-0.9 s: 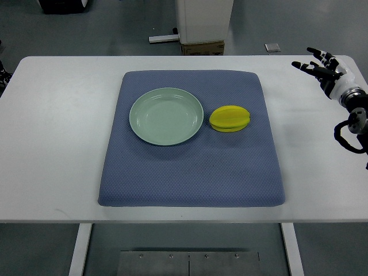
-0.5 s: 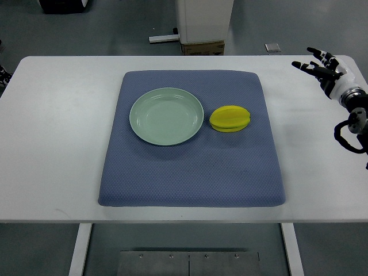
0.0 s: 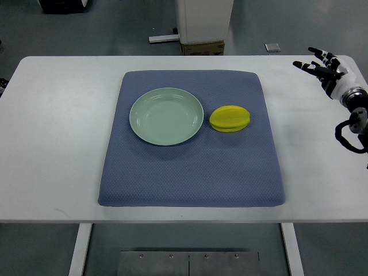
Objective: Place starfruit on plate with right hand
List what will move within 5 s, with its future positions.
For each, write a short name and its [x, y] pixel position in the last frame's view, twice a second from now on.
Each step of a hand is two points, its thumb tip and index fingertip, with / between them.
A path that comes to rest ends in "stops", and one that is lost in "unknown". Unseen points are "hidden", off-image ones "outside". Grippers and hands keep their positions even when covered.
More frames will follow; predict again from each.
yellow starfruit: [229, 118] [229, 118] [229, 118] [229, 118] [229, 118] [229, 118] [229, 118] [229, 118] [229, 118] [231, 111] [232, 104]
right robot hand: [293, 63]/[309, 49] [292, 64]/[308, 50] [293, 63]/[308, 48] [266, 78]/[274, 53] [237, 97]/[237, 68] [220, 120]/[213, 89] [218, 128]/[210, 96] [224, 132]/[216, 101] [223, 133]/[217, 105] [224, 122]/[218, 98] [225, 112]/[220, 91]

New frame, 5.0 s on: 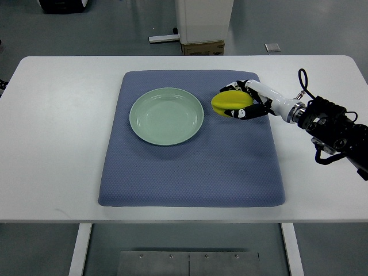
yellow starfruit: [232, 103] [229, 90] [214, 81] [190, 80] [184, 86] [178, 93] [182, 108] [184, 117] [184, 119] stops
right robot hand: [225, 112]/[220, 91] [221, 99]/[217, 77] [207, 90]/[202, 68] [183, 90]/[177, 67] [177, 96]/[170, 73] [172, 103]/[164, 80] [177, 119]/[167, 95] [190, 117]/[182, 93] [209, 95]/[211, 74] [229, 74]/[239, 56] [239, 63]/[254, 46]

